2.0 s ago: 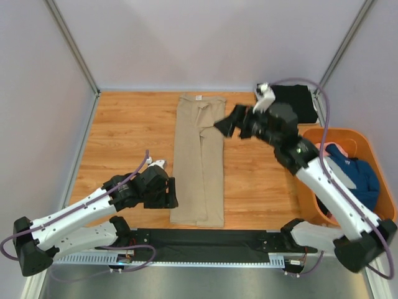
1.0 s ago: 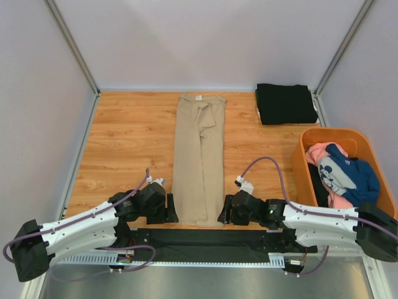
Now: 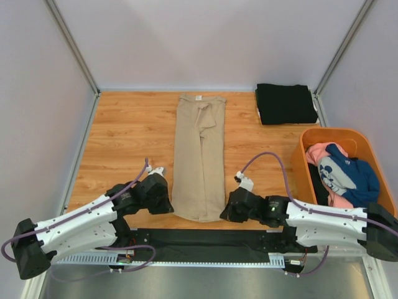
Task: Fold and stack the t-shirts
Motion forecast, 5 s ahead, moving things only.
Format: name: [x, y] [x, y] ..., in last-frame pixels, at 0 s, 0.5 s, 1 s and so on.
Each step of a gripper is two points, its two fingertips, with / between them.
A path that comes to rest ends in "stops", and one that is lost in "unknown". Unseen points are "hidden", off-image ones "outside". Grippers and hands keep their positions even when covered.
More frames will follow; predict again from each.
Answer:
tan t-shirt: [199, 159] [201, 139] [201, 137] [200, 135] [200, 135] [200, 135] [200, 135] [200, 138] [203, 159] stops
robot's left gripper: [173, 210]/[173, 210] [177, 165]/[177, 165] [177, 143]/[177, 143] [177, 134]/[180, 133] [163, 148]/[171, 144] [162, 175]/[173, 170] [170, 172]/[180, 168] [177, 171]/[177, 171] [176, 186]/[176, 186] [176, 169]/[176, 169] [179, 146]/[179, 146]
robot's right gripper: [222, 216]/[222, 216] [227, 163]/[227, 163] [225, 143]/[225, 143] [221, 126]/[229, 128] [227, 140]/[238, 144] [220, 169]/[230, 172] [221, 169]/[223, 170] [222, 172]/[222, 172] [229, 190]/[229, 190] [235, 175]/[235, 175] [235, 157]/[235, 157]

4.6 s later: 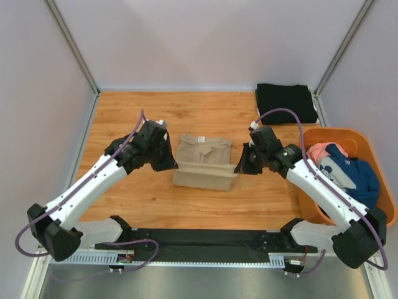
tan t-shirt: [204, 163] [204, 160] [204, 154] [204, 153] [205, 153] [216, 146] [255, 115] [273, 98] [280, 98] [284, 104] [286, 105]
robot's left gripper: [177, 166]/[177, 166] [180, 140]/[180, 140] [180, 132]/[190, 128] [163, 136]/[175, 132] [142, 167]/[156, 164] [133, 174]/[147, 172] stops
robot's right gripper: [236, 171]/[236, 171] [235, 151]/[235, 151] [225, 135]/[241, 140] [227, 142]/[242, 148] [220, 146]/[221, 146] [234, 130]/[234, 130] [268, 100]/[268, 100] [282, 78]/[282, 77] [293, 79]/[293, 79] [298, 85]/[317, 87] [309, 73]/[329, 80]

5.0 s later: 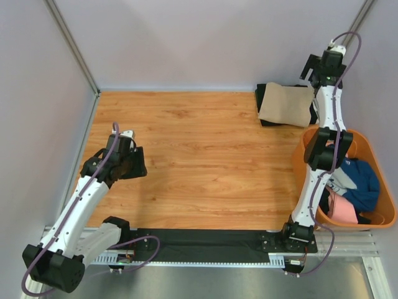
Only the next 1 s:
robot's right gripper: [308, 75]/[328, 82] [262, 94]/[282, 99] [244, 140]/[265, 143]

